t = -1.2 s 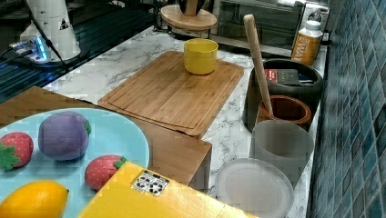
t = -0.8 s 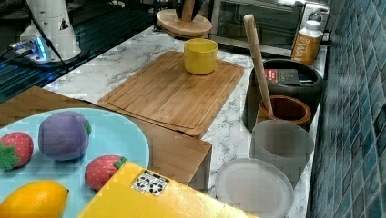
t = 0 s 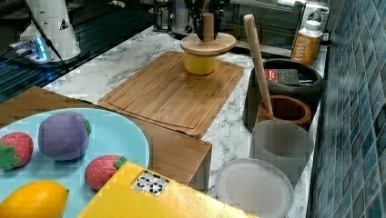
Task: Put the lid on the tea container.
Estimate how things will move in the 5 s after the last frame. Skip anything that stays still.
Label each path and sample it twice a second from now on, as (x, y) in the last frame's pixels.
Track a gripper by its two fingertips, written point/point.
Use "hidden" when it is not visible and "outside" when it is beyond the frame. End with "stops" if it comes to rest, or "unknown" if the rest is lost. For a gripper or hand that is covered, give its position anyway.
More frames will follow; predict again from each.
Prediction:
round wooden lid with handle: (208, 41) (220, 39) (231, 38) (255, 29) (287, 16) (283, 38) (279, 60) (282, 59) (284, 59) (286, 60) (288, 62)
gripper: (200, 38)/(216, 37) (211, 37)/(227, 36) (222, 36)/(239, 34) (245, 27)/(262, 25) (276, 12)/(294, 10) (273, 34)/(291, 33) (270, 56)/(288, 57) (273, 56)/(291, 56) (276, 56)/(294, 56) (275, 57)/(296, 56) (271, 58)/(297, 56)

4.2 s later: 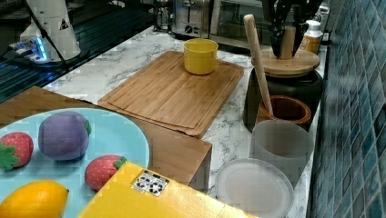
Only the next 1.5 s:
round wooden lid with handle: (285, 58) (287, 61) (288, 63) (290, 66)
gripper: (277, 56)/(295, 56) (273, 57)/(296, 56) (269, 58)/(298, 56) (264, 59)/(299, 56)

